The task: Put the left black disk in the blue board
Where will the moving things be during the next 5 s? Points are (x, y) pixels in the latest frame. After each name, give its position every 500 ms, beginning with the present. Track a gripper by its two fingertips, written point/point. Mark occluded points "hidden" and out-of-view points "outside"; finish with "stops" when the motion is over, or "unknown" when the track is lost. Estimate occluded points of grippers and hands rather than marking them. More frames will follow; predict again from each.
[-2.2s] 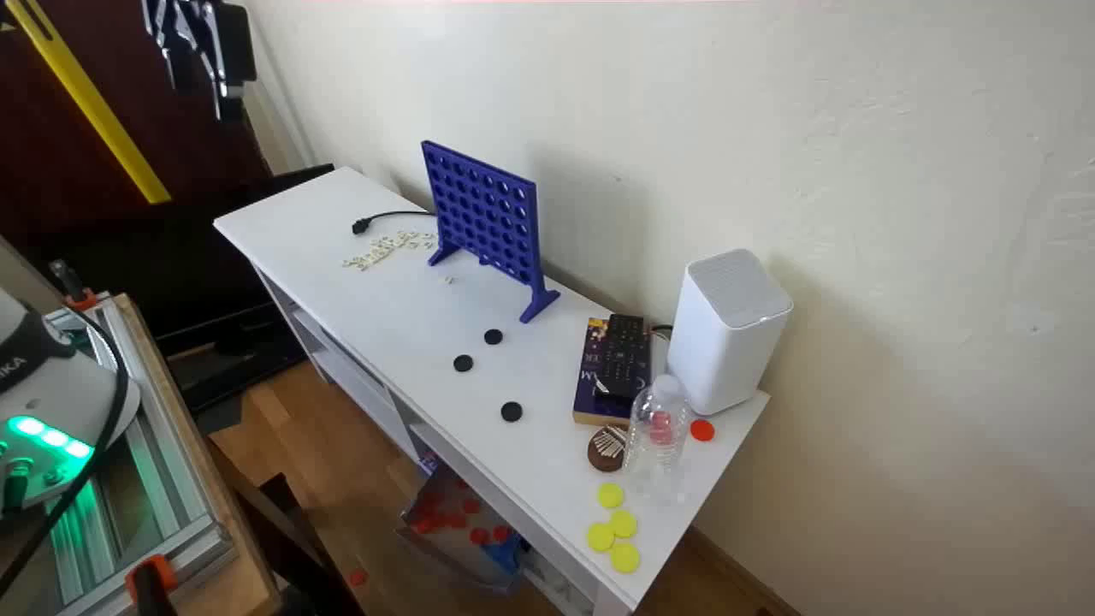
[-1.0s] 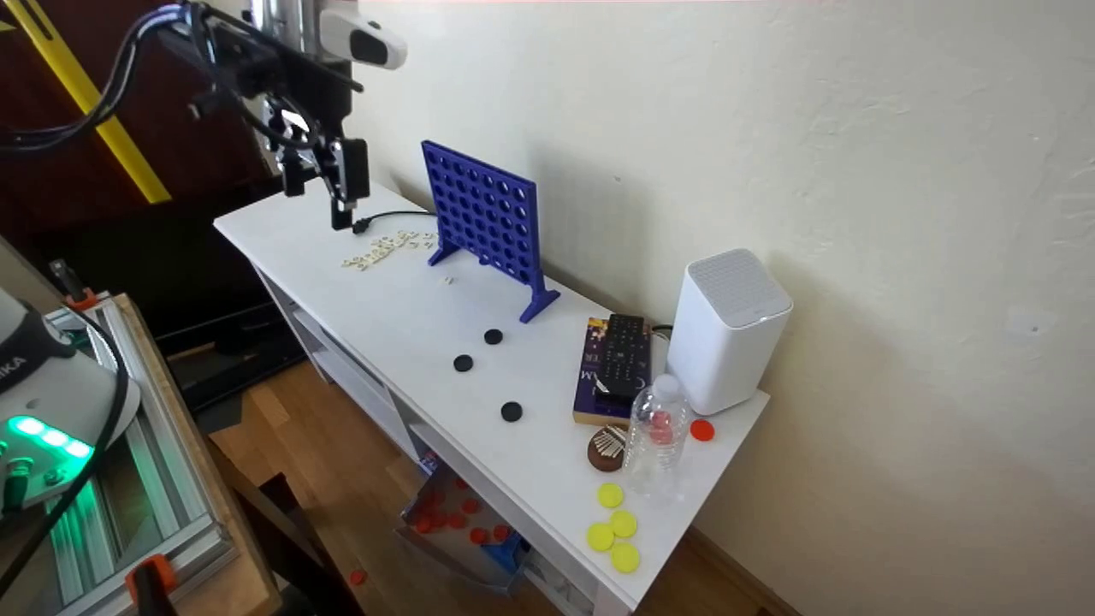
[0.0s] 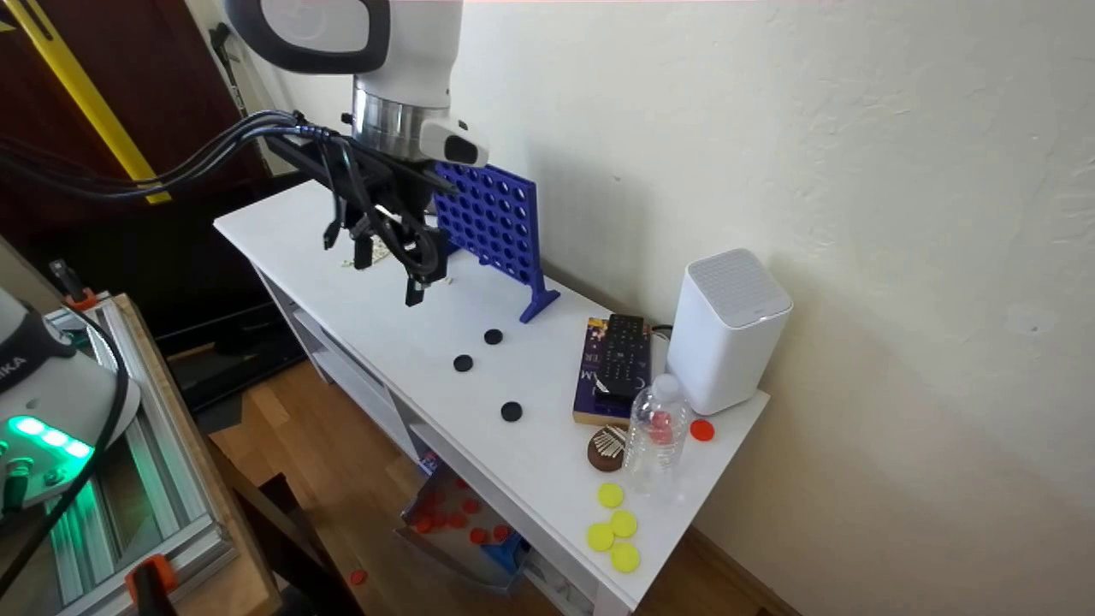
gripper: (413, 304)/(366, 270) (413, 315)/(372, 281) (435, 345)/(400, 313) (456, 362)/(421, 331) (465, 364)/(430, 335) (469, 372)/(434, 343) (468, 376)/(441, 355) (477, 374)/(443, 347) (472, 369)/(456, 356) stops

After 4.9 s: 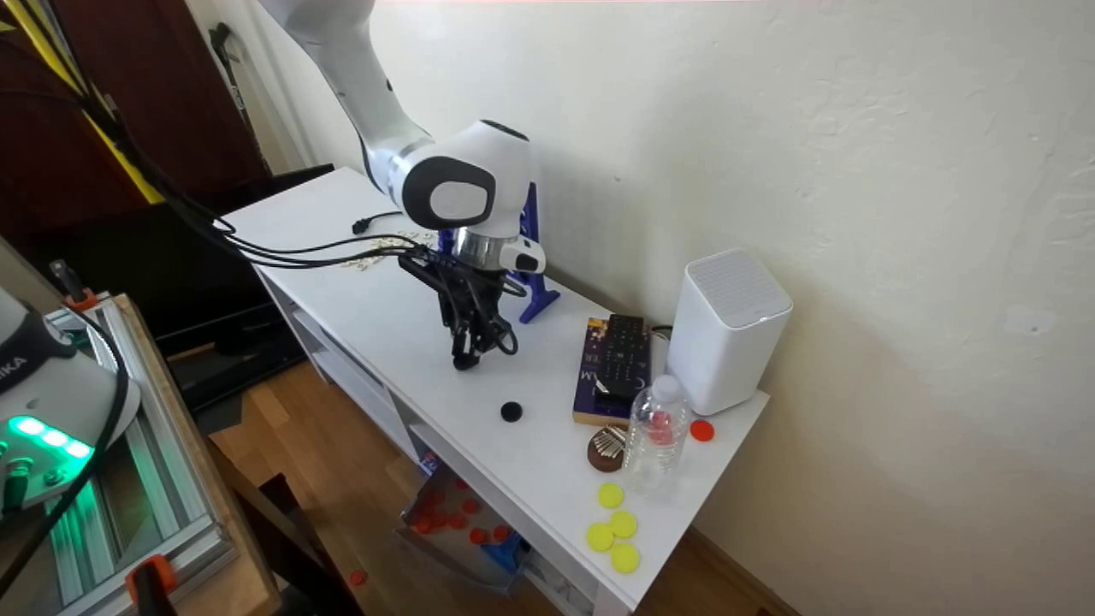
black disk: (464, 361) (459, 344) (466, 310) (471, 261) (484, 234) (490, 224) (491, 219) (495, 210) (498, 189) (503, 169) (507, 161)
gripper: (472, 365)/(459, 356) (467, 349)/(454, 340) (475, 310)/(460, 302) (474, 256)/(459, 250) (492, 233)/(476, 228) (495, 220)/(479, 214) (495, 220)/(479, 213) (503, 209)/(486, 204) (502, 192)/(483, 188) (504, 173)/(485, 169) (509, 159)/(490, 156)

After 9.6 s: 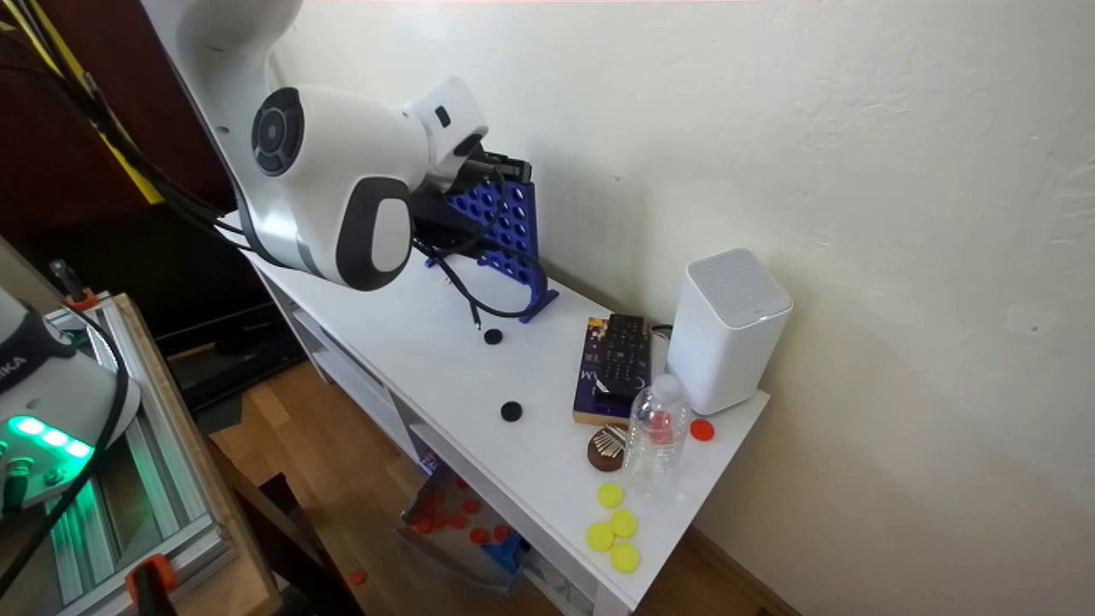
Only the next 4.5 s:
black disk: (522, 175) (520, 175) (521, 216) (522, 261) (522, 271) stops
gripper: (525, 174)/(508, 171) (524, 175)/(506, 172) (523, 176)/(506, 174) (527, 178)/(492, 173) (527, 174)/(479, 167) (520, 154)/(469, 146) (517, 152)/(464, 139) (488, 179)/(443, 167) (431, 228)/(393, 213) (420, 256)/(388, 237)

